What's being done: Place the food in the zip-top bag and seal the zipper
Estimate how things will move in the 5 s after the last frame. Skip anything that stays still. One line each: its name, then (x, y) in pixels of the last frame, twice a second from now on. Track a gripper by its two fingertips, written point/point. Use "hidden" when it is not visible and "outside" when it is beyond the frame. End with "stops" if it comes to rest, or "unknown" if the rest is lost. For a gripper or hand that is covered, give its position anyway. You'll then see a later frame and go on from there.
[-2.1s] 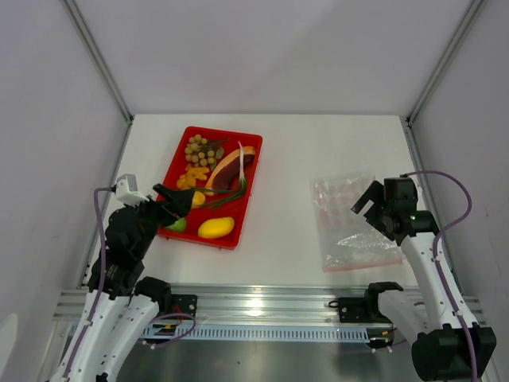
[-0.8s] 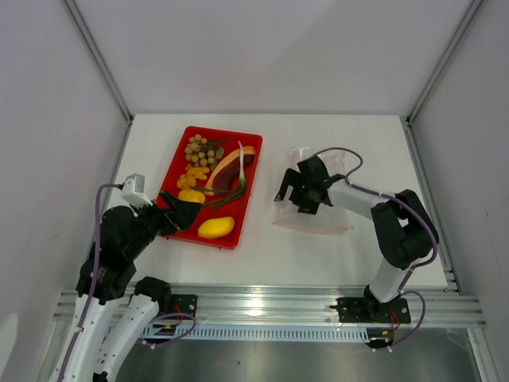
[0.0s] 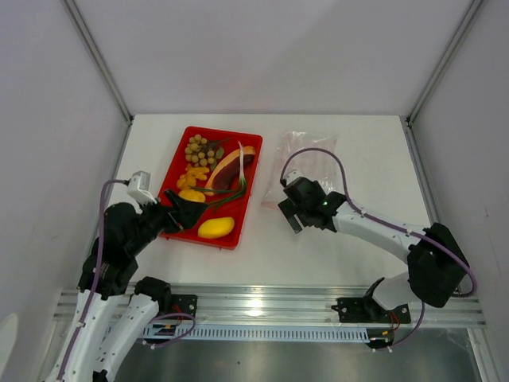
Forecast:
clear zip-top bag: (301, 173) (301, 173) (308, 175) (314, 178) (316, 184) (320, 185) (321, 185) (323, 186) stops
robot's left gripper: (186, 208)/(206, 204) (189, 210)/(209, 206) (187, 212)/(206, 208) (207, 212)/(222, 210) (196, 170)/(216, 163) (211, 157)/(226, 153) (209, 172)/(225, 169) (212, 178)/(222, 176) (211, 181)/(223, 180) (205, 181)/(220, 180) (211, 185)/(222, 184)
robot's right gripper: (300, 221)/(321, 207) (298, 209)/(311, 196) (301, 195)/(301, 195) (300, 189)/(300, 189) (306, 192)/(306, 192) (308, 191)/(308, 191) stops

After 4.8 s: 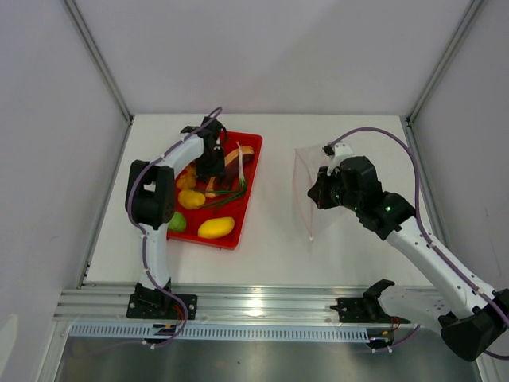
robot's left gripper: (209, 184)/(221, 183) (214, 186)/(219, 186) (216, 187)/(216, 187) (212, 173)/(229, 173) (208, 183)/(232, 183) (213, 184)/(237, 184) (220, 189)/(234, 189) (219, 185)/(219, 185) (218, 184)/(229, 183) (227, 198)/(246, 200) (217, 193)/(236, 197)

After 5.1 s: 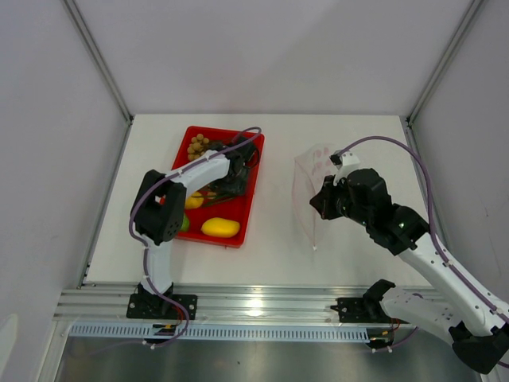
clear zip-top bag: (323, 193) (322, 193) (320, 193) (319, 193) (318, 192) (316, 193) (311, 198) (306, 203) (304, 206) (303, 210) (303, 216)
green onion: (231, 186) (232, 185) (233, 183) (231, 179) (231, 177) (250, 216) (263, 248) (270, 262) (276, 255) (279, 240) (275, 235)
robot's left gripper: (215, 191)/(234, 196) (216, 186)/(236, 194) (224, 181)/(238, 189) (233, 193)/(233, 193) (231, 181)/(231, 181) (249, 215)/(249, 215) (255, 255)/(255, 255) (266, 264)/(266, 264) (271, 260)/(271, 260) (277, 239)/(277, 239) (271, 233)/(271, 233)
robot's right gripper: (312, 201)/(312, 201) (310, 201)/(310, 201) (309, 202)/(309, 202) (308, 202)/(308, 202) (307, 201)/(307, 201) (310, 197)/(310, 197) (305, 202)/(305, 202) (296, 209)/(296, 209) (295, 212)/(295, 212) (293, 218)/(293, 218) (293, 220)/(293, 220)

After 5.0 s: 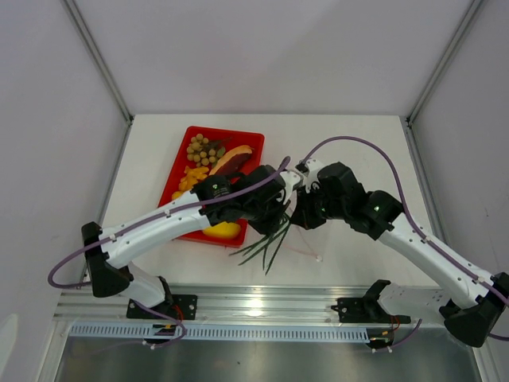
clear zip-top bag: (303, 216) (303, 219) (303, 221) (300, 218) (298, 219) (295, 217) (300, 214) (307, 213) (312, 213) (321, 212) (326, 209)
green onion: (274, 235) (276, 239) (278, 244) (276, 252) (284, 252) (290, 244) (298, 233) (304, 225) (311, 222) (324, 222) (329, 219)
robot's left gripper: (276, 230)/(276, 230) (277, 221)/(290, 228) (251, 223)/(275, 237) (254, 234)/(274, 254) (254, 255)/(270, 272) (267, 268)/(267, 268) (289, 241)/(289, 241) (289, 237)/(289, 237) (284, 234)/(293, 237) (257, 212)/(282, 222) (213, 190)/(240, 185)
robot's right gripper: (292, 220)/(292, 220) (290, 215)/(290, 215) (290, 213)/(290, 213) (292, 217)/(292, 217) (299, 216)/(299, 216) (301, 214)/(301, 214) (300, 215)/(300, 215) (304, 215)/(304, 215) (309, 210)/(309, 210) (317, 203)/(317, 203) (321, 198)/(321, 198)

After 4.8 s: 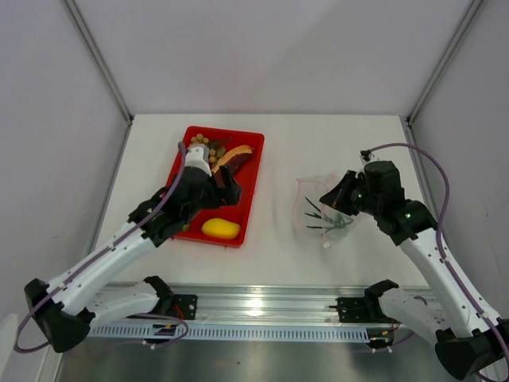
green onion: (329, 220) (328, 218) (329, 217) (331, 216) (334, 216) (334, 216) (334, 216) (336, 216) (337, 213) (329, 214) (319, 217)
slice of red meat with orange rind: (227, 169) (227, 169) (227, 169) (227, 169) (227, 169) (230, 166) (229, 168) (224, 166) (226, 174) (241, 190) (257, 207)
robot's left gripper: (213, 190)/(240, 188) (211, 195)/(232, 182) (207, 200)/(217, 179) (208, 205)/(212, 185) (209, 197)/(211, 181) (207, 188)/(208, 183) (207, 187)/(207, 187) (201, 174)/(201, 174) (191, 177)/(191, 177) (207, 202)/(207, 202) (223, 207)/(223, 207)
robot's right gripper: (322, 199)/(322, 199) (323, 195)/(323, 195) (322, 195)/(322, 195) (327, 193)/(327, 193) (330, 194)/(330, 194) (331, 194)/(331, 194) (331, 194)/(331, 194) (330, 196)/(330, 196) (328, 193)/(328, 193) (313, 195)/(313, 195) (307, 197)/(307, 197)

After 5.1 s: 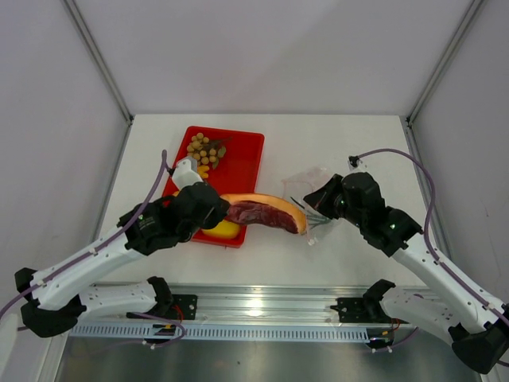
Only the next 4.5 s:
clear zip-top bag: (316, 204) (315, 205) (314, 207) (318, 215) (327, 227) (333, 232) (334, 234) (335, 233) (336, 235) (338, 237)
green onion: (317, 217) (318, 219) (318, 221) (321, 230) (327, 243) (331, 251) (331, 253) (332, 254) stops
slice of red meat with orange rind: (262, 212) (279, 208) (297, 212) (314, 222) (329, 234) (337, 242) (338, 244) (339, 244) (342, 245) (346, 247)
robot's left gripper: (227, 203)/(227, 203) (236, 197)/(236, 197) (263, 199)/(263, 199) (291, 207)/(291, 207) (291, 215)/(311, 218) (255, 194)/(281, 197) (205, 209)/(231, 199) (199, 198)/(221, 181) (202, 134)/(226, 130) (203, 121)/(222, 133)
robot's right gripper: (306, 198)/(306, 198) (307, 198)/(307, 198) (304, 194)/(304, 194) (302, 193)/(302, 193) (317, 194)/(317, 194) (322, 204)/(322, 204) (323, 208)/(323, 208) (325, 208)/(325, 208) (326, 203)/(326, 203) (317, 211)/(317, 211)

